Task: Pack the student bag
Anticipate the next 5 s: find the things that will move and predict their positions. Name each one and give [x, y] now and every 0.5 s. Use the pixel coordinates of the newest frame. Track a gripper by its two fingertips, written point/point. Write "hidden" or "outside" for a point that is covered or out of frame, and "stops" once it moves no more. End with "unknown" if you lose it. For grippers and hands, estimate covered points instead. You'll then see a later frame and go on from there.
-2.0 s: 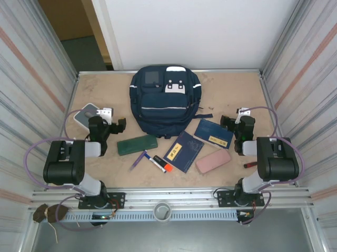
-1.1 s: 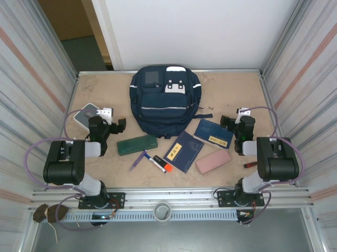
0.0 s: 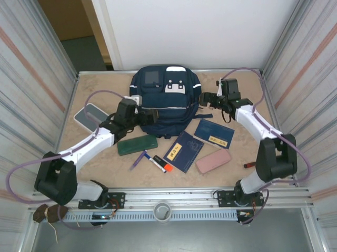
navy backpack: [165, 100] [165, 100] [165, 100] [162, 100] [159, 99] [157, 98] [155, 93] [152, 92] [152, 92] [156, 92] [160, 92]
robot's left gripper: [138, 114]/[154, 113] [143, 125]/[159, 121] [145, 121]/[156, 117] [145, 104]/[146, 104] [125, 94]/[133, 90] [136, 123]/[147, 121] [144, 126]/[154, 127] [152, 120]/[161, 122] [156, 111]/[160, 112] [155, 111]/[155, 111] [146, 115]/[147, 116]
robot's right gripper: [203, 99]/[220, 101] [194, 94]/[205, 99] [191, 103]/[195, 105] [188, 103]/[189, 104] [192, 103]/[202, 110] [181, 110]/[186, 113] [179, 90]/[179, 90] [175, 89]/[175, 90] [175, 89]/[175, 89] [182, 95]/[182, 95] [189, 95]/[189, 95]

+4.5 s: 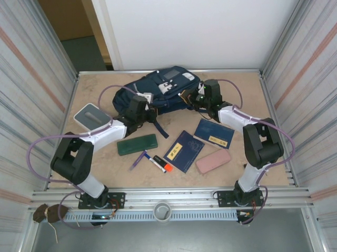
navy backpack: [156, 92] [160, 92] [165, 91] [168, 92] [168, 93] [170, 96] [171, 96] [172, 97] [176, 99] [179, 100] [180, 101]
robot's left gripper: [154, 111]/[155, 111] [146, 115]/[147, 116] [162, 117]/[163, 118] [167, 120]/[167, 120] [162, 123]/[163, 123] [149, 121]/[150, 121] [153, 118]/[154, 118] [151, 118]/[152, 118] [143, 115]/[143, 115] [156, 121]/[157, 121] [156, 120]/[156, 120]
robot's right gripper: [182, 95]/[182, 95] [189, 95]/[189, 95] [201, 87]/[207, 93] [181, 107]/[189, 115] [184, 108]/[184, 109] [194, 101]/[201, 104] [165, 119]/[176, 108] [166, 113]/[167, 111] [181, 111]/[181, 111] [171, 118]/[179, 107] [169, 116]/[170, 116]

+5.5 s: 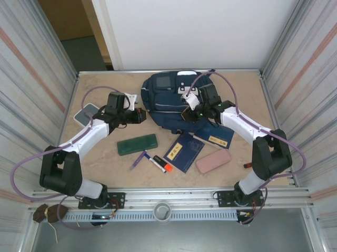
navy backpack: [180, 101] [182, 103] [180, 102] [171, 99] [168, 102] [168, 102] [168, 102] [168, 102] [165, 103] [161, 101] [157, 97]
robot's left gripper: [146, 115]/[147, 115] [159, 119]/[159, 119] [153, 115]/[153, 115] [134, 109]/[134, 109] [126, 105]/[137, 104] [161, 108]/[171, 115] [167, 113]/[177, 125] [173, 116]/[173, 116] [162, 93]/[163, 94] [158, 94]/[159, 94] [151, 104]/[158, 105]
robot's right gripper: [183, 114]/[185, 112] [169, 119]/[177, 108] [169, 115]/[169, 114] [168, 115]/[168, 115] [175, 117]/[184, 112] [195, 118]/[205, 120] [197, 126]/[201, 126] [199, 123]/[209, 124] [201, 124]/[212, 125] [196, 128]/[208, 128] [194, 140]/[207, 140]

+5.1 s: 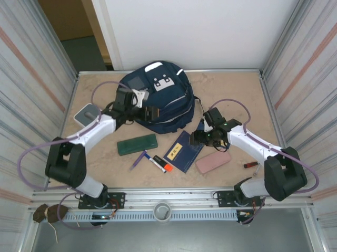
dark navy notebook with yellow label: [184, 151] [184, 151] [182, 147] [183, 146] [184, 146] [187, 139] [191, 127] [203, 114] [205, 118] [204, 121] [196, 113]
robot's left gripper: [151, 112]/[159, 113] [168, 144]/[176, 147] [169, 147]/[175, 148] [169, 143]/[176, 144] [172, 147]/[176, 147] [175, 147]/[177, 147] [170, 135]/[178, 137] [157, 100]/[167, 108] [161, 106]/[168, 114] [165, 109]/[165, 109] [159, 88]/[159, 88]
robot's right gripper: [193, 142]/[206, 143] [192, 145]/[204, 148] [188, 138]/[197, 140] [188, 142]/[199, 143] [190, 143]/[196, 144] [189, 140]/[191, 141] [196, 129]/[197, 129] [211, 111]/[212, 112] [211, 115]/[212, 116] [211, 120]/[211, 120] [202, 112]/[203, 112]

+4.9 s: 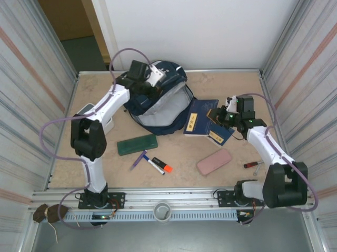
dark navy notebook with yellow label: [201, 118] [175, 96] hidden hidden hidden hidden hidden hidden hidden hidden hidden
blue notebook with yellow label: [214, 129] [214, 129] [214, 129] [214, 129] [214, 130] [214, 131] [216, 128] [212, 126] [212, 126] [211, 126] [211, 121]
robot's left gripper: [161, 91]/[161, 92] [161, 84]/[162, 84] [160, 80]/[160, 80] [160, 85]/[161, 85] [160, 111]/[169, 113] [192, 139]/[199, 140] [203, 128]/[209, 128] [201, 122]/[207, 122] [202, 122]/[203, 122] [202, 123]/[202, 123] [197, 120]/[202, 121]
robot's right gripper: [207, 114]/[208, 115] [181, 94]/[182, 95] [163, 86]/[167, 91] [202, 96]/[212, 101] [213, 114]/[227, 120] [216, 121]/[227, 127] [220, 125]/[227, 129] [218, 127]/[223, 131] [219, 128]/[222, 131] [217, 129]/[218, 131] [221, 120]/[222, 121]

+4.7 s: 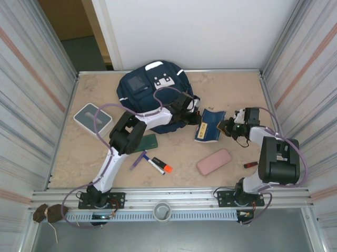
navy backpack: [156, 96] [156, 96] [156, 96] [156, 96] [158, 97] [161, 98] [161, 98] [161, 98] [163, 97] [166, 95] [179, 96]
blue notebook with yellow label: [210, 125] [212, 118] [214, 111] [213, 112] [203, 109] [179, 97] [167, 90] [164, 93] hidden hidden hidden
robot's left gripper: [201, 122]/[202, 122] [186, 104]/[194, 108] [165, 105]/[174, 114] [168, 109]/[170, 112] [164, 90]/[165, 90] [163, 81]/[163, 81] [163, 79]/[163, 79] [163, 80]/[164, 80] [172, 87]/[172, 87] [177, 90]/[177, 90] [192, 96]/[197, 98]
robot's right gripper: [217, 126]/[218, 127] [223, 112]/[224, 113] [222, 111]/[223, 112] [221, 113]/[222, 114] [212, 109]/[213, 110] [188, 96]/[189, 97] [168, 85]/[169, 86] [177, 93]/[183, 97] [193, 108]/[203, 113] [199, 110]/[201, 111] [220, 97]/[223, 100]

